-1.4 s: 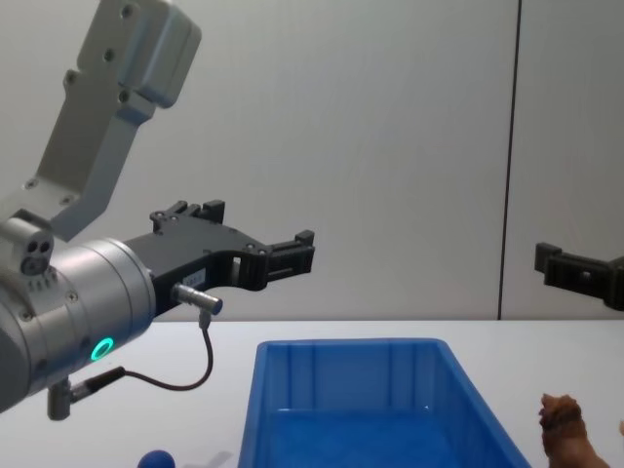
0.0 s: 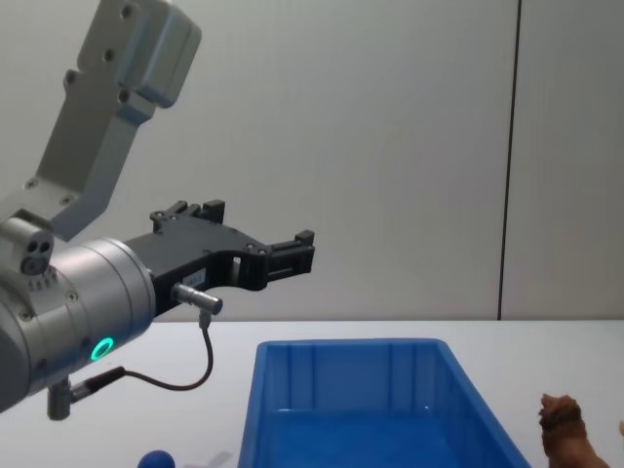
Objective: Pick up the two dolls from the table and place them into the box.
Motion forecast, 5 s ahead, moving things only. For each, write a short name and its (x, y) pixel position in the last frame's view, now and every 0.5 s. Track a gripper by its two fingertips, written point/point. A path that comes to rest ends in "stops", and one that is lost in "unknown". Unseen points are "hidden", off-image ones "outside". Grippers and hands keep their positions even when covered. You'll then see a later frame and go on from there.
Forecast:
pink toy pig: (622, 428) (622, 428) (622, 428) (621, 438) (618, 420) (605, 336) (517, 285) (425, 328) (345, 420) (318, 451) (318, 451)
right gripper: outside outside outside outside outside (611, 351)/(622, 335) (515, 292)/(555, 276) (456, 292)/(509, 273) (431, 314)/(505, 289) (463, 323)/(550, 298) (520, 349)/(608, 324)

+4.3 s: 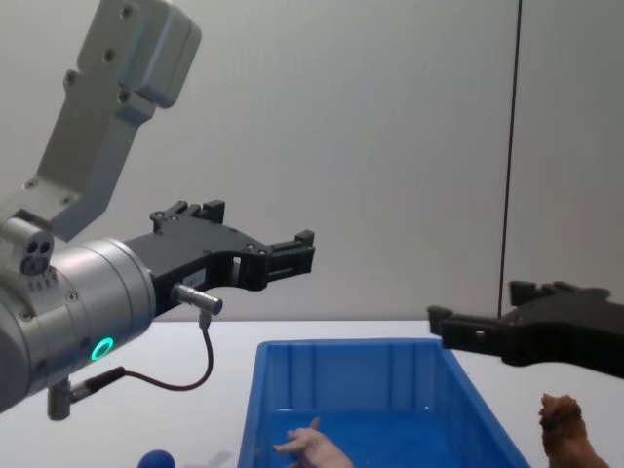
brown toy lion: (569, 439) (569, 439) (569, 439) (569, 439) (569, 439) (571, 432) (566, 350) (483, 284) (363, 427) stops
left gripper: (216, 210)/(307, 243) (216, 210)/(307, 243) (216, 210)/(307, 243) (216, 210)/(307, 243) (216, 210)/(307, 243) (216, 210)/(307, 243) (216, 210)/(307, 243) (216, 210)/(307, 243) (216, 210)/(307, 243) (216, 210)/(307, 243) (206, 220)/(297, 253)
right gripper: (435, 319)/(519, 292) (506, 330)/(597, 305) (540, 377)/(622, 351) (537, 443)/(622, 415) (544, 466)/(608, 457) (567, 464)/(611, 448) (559, 372)/(605, 359) (475, 307)/(518, 293) (396, 310)/(451, 294) (429, 306)/(504, 288) (461, 302)/(548, 284)

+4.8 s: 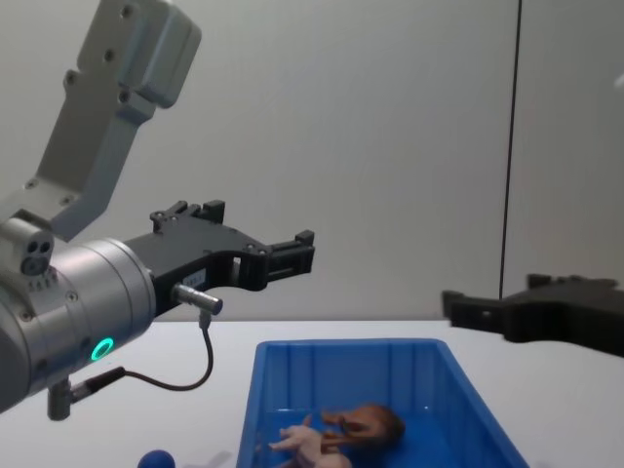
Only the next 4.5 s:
rounded blue toy: (156, 461) (156, 461) (156, 461) (156, 461) (156, 461) hidden hidden hidden (176, 414) (231, 321)
left gripper: (216, 210)/(307, 243) (191, 236)/(282, 267) (165, 262)/(257, 292) (139, 289)/(232, 316) (106, 360)/(200, 381) (105, 415)/(195, 435) (119, 414)/(190, 428) (132, 413)/(186, 421) (152, 393)/(193, 397) (202, 299)/(244, 303)
right gripper: (449, 303)/(536, 285) (477, 300)/(566, 283) (505, 297)/(595, 281) (532, 293)/(622, 279) stops

